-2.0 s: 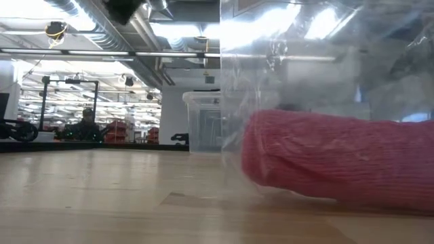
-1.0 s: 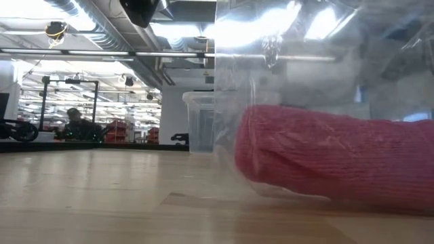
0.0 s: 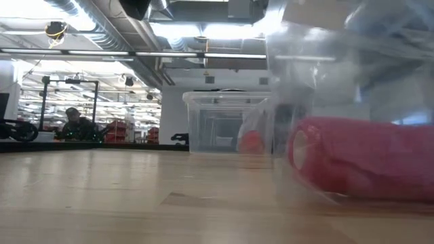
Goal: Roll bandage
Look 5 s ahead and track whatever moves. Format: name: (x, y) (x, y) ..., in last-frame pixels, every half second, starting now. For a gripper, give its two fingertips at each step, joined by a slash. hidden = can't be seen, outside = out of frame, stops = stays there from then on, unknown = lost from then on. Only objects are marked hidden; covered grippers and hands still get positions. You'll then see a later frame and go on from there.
clear zip bag of pink bandage rolls: (363, 107) (359, 106) (359, 106) (368, 107) (371, 108) (369, 107) (368, 107) (371, 107) (379, 109) (385, 112) (376, 112)
robot's left gripper: outside outside outside outside outside (281, 23)/outside outside outside outside outside (311, 2)/outside
robot's right gripper: outside outside outside outside outside outside outside outside outside (373, 7)/(369, 9) outside/(349, 6)

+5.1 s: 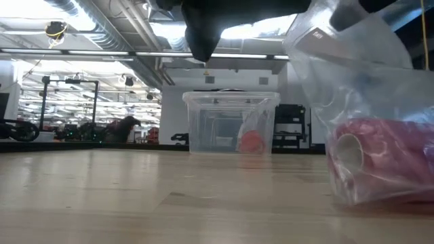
clear zip bag of pink bandage rolls: (374, 113) (373, 114) (371, 116) (368, 118) (362, 111) (345, 98) (345, 98) (347, 100) (345, 97) (322, 92) (294, 86)
robot's left gripper: (310, 5)/outside (308, 10)/outside (304, 19)/(312, 4) (299, 29)/(307, 17) (303, 33)/(303, 33) outside outside outside outside outside outside
robot's right gripper: outside/(340, 11) outside outside outside outside outside outside outside outside outside outside

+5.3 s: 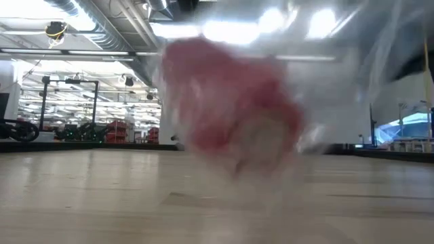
clear zip bag of pink bandage rolls: (277, 83) (290, 96) (295, 99) (284, 95) (264, 88) (256, 95) (258, 95) (258, 95) (255, 95) (269, 81) (283, 67)
robot's left gripper: outside outside outside outside outside outside outside (286, 6)/outside outside outside outside

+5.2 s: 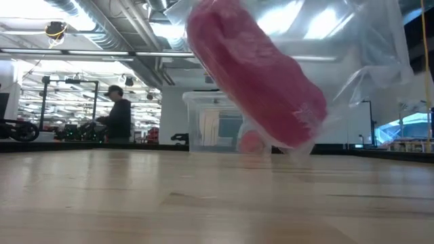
clear zip bag of pink bandage rolls: (288, 61) (301, 78) (308, 88) (307, 88) (309, 89) (314, 92) (320, 95) (321, 96) (319, 96) (321, 95) (318, 89)
robot's left gripper: outside outside outside outside outside outside outside outside outside outside (357, 10)/(357, 9)
robot's right gripper: outside outside outside outside outside outside outside outside outside stops

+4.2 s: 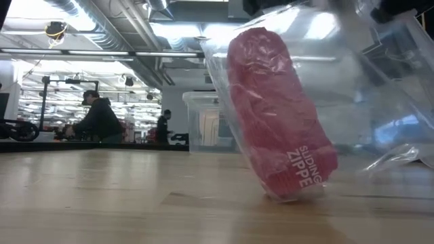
clear zip bag of pink bandage rolls: (319, 96) (322, 94) (315, 87) (295, 46) (288, 39) (287, 64) (285, 74) (274, 97) (255, 132) (247, 139) (236, 146)
robot's left gripper: (344, 11)/outside outside outside outside outside outside (273, 40)/(273, 40) (256, 43)/(256, 43) (229, 96)/(233, 96) (216, 100)/(222, 102) (177, 50)/(181, 51)
robot's right gripper: outside outside outside (399, 10)/(393, 16) (433, 33)/(425, 38) outside outside (329, 57)/(336, 54) (303, 90)/(310, 80) (259, 96)/(257, 86) (234, 54)/(237, 54)

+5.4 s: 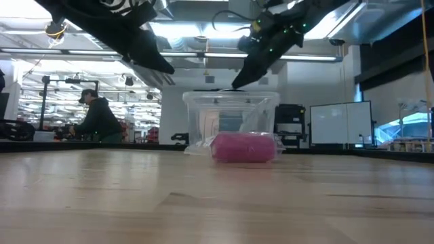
clear bin lid with black handle: (231, 96) (231, 96) (229, 94) (236, 76) (289, 60) (351, 68) (363, 116) (360, 153) (359, 159) stops
robot's left gripper: (168, 69)/(173, 72) (169, 69)/(173, 71) (169, 69)/(173, 71) (169, 70)/(173, 72) (169, 70)/(173, 72) (169, 70)/(173, 72) (169, 69)/(174, 71) (174, 90)/(177, 91) (192, 133)/(196, 135) (189, 146)/(193, 148) (191, 155)/(196, 157)
robot's right gripper: (233, 78)/(234, 81) (232, 92)/(233, 92) (228, 89)/(228, 88) (232, 68)/(232, 67) (279, 44)/(279, 44) (337, 59)/(337, 59) (351, 110)/(352, 110) (345, 125)/(348, 124) (262, 97)/(269, 106) (248, 134)/(258, 146) (242, 125)/(246, 133)

